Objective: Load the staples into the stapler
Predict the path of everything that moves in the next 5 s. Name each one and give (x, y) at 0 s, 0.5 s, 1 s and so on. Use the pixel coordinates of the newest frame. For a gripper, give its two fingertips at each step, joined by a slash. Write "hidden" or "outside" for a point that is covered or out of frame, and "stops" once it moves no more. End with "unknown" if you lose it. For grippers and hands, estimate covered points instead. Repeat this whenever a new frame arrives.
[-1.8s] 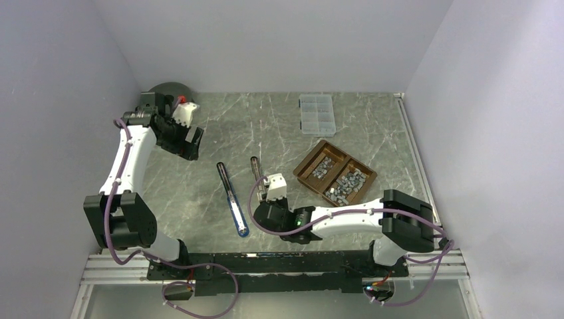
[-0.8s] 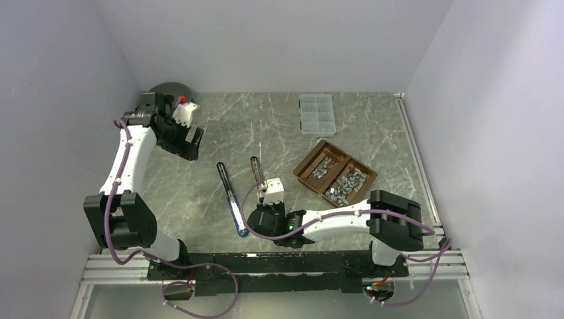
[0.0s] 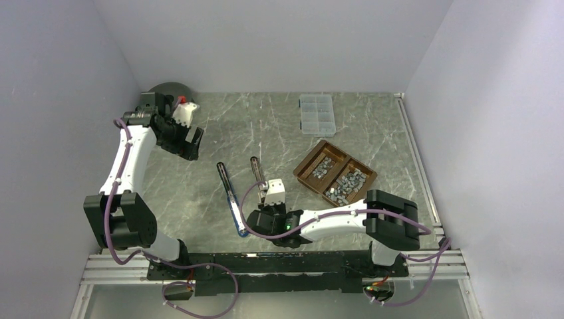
robot's right gripper: (267, 210)/(270, 209) (268, 210)/(271, 210) (267, 211)/(271, 210) (266, 212)/(272, 210) (264, 210)/(278, 207) (289, 214)/(299, 213) (287, 218)/(297, 218) (289, 214)/(291, 214) (298, 217)/(300, 216) (305, 228)/(318, 225) (310, 229)/(323, 228)

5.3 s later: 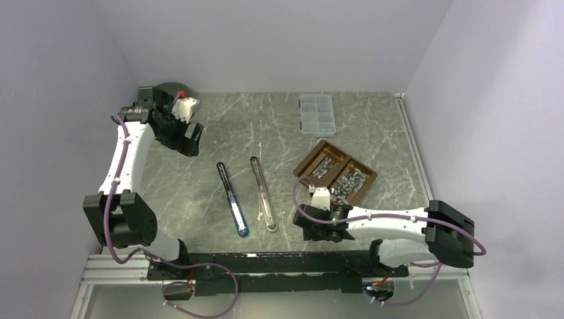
small silver staple strip: (284, 212) (284, 212) (284, 212) (284, 212) (284, 212) (290, 201) (292, 197) (295, 198) stops
robot's left gripper: (177, 143)/(198, 153) (177, 144)/(198, 154) (177, 144)/(198, 155) (182, 140)/(201, 153) (233, 146)/(240, 171) (277, 164)/(281, 187) (292, 171)/(296, 193) (291, 170)/(295, 193) (289, 169)/(294, 191) (294, 178)/(294, 201) (305, 185)/(294, 211)
robot's right gripper: (307, 232)/(319, 231) (308, 228)/(314, 228) (309, 226)/(311, 226) (296, 217)/(298, 217) (290, 212)/(291, 213) (294, 202)/(295, 203) (294, 200)/(295, 200) (297, 201)/(298, 202) stops

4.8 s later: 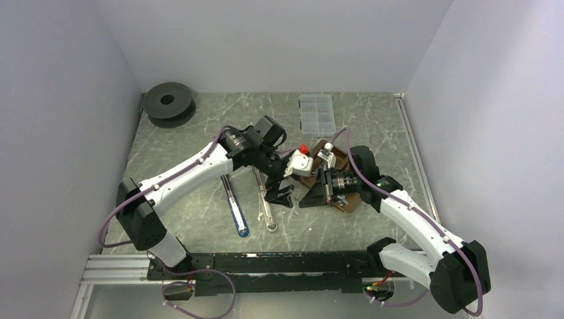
robot's left gripper: (300, 181)/(293, 207) (305, 190)/(293, 210) (300, 196)/(293, 207) (298, 199)/(295, 204) (296, 200)/(295, 202) (292, 182)/(283, 207) (290, 154)/(292, 185) (292, 157)/(295, 180) (297, 161)/(297, 173) stops
robot's right gripper: (300, 204)/(301, 204) (300, 205)/(300, 205) (300, 205)/(300, 205) (300, 205)/(300, 206) (300, 206)/(301, 206) (299, 204)/(300, 204) (295, 178)/(295, 179) (295, 168)/(295, 169) stops

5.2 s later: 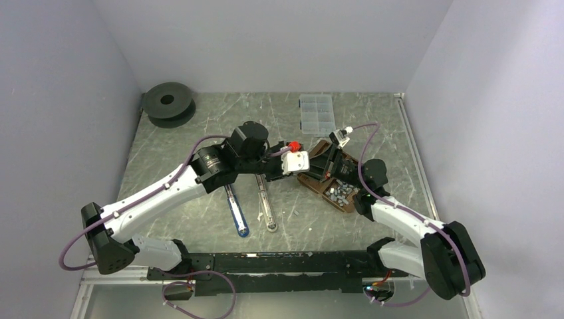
robot's left gripper: (297, 162)/(298, 172) (297, 165)/(297, 174) (290, 178)/(289, 185) (285, 189)/(283, 195) (282, 198)/(280, 203) (282, 176)/(278, 200) (222, 112)/(237, 136) (202, 120)/(221, 139) (200, 119)/(220, 138) stops
robot's right gripper: (293, 165)/(293, 166) (293, 166)/(291, 168) (305, 161)/(305, 169) (323, 170)/(334, 182) (338, 168)/(353, 183) (337, 165)/(354, 179) (290, 182)/(312, 186) (276, 194)/(293, 195) (273, 196)/(286, 196) (275, 198)/(282, 198) (276, 201)/(284, 201)

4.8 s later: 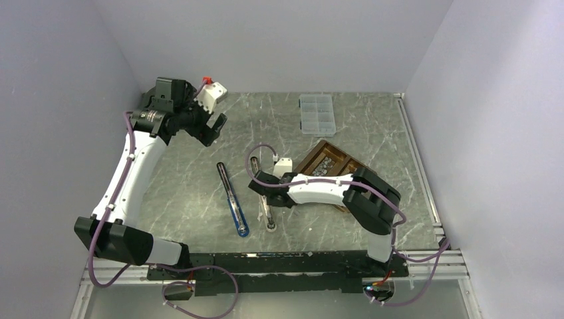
robot's left gripper: (199, 116)/(219, 135) (200, 116)/(220, 135) (218, 131)/(227, 159) (250, 146)/(246, 167) (260, 155)/(255, 166) (266, 157)/(263, 163) (265, 157)/(263, 162) (264, 157)/(262, 161) (264, 160)/(263, 162) (273, 179)/(271, 181) (284, 194)/(282, 195)
robot's right gripper: (276, 199)/(285, 199) (280, 201)/(282, 201) (275, 170)/(276, 170) (268, 175)/(268, 175) (264, 166)/(264, 167) (262, 166)/(261, 167) (262, 167)/(262, 168) (262, 164)/(262, 166) (262, 162)/(261, 168) (294, 144)/(297, 152) (313, 162)/(324, 169)

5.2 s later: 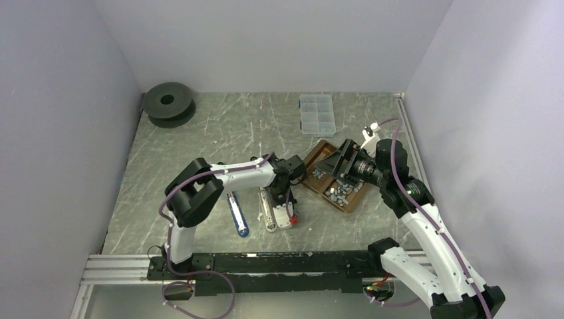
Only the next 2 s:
robot's left gripper: (283, 198)/(281, 199) (288, 197)/(281, 199) (285, 179)/(274, 187) (192, 86)/(203, 115) (150, 128)/(174, 144)
robot's right gripper: (316, 164)/(328, 171) (319, 167)/(333, 175) (320, 159)/(338, 167) (277, 168)/(292, 177) (246, 216)/(270, 221)

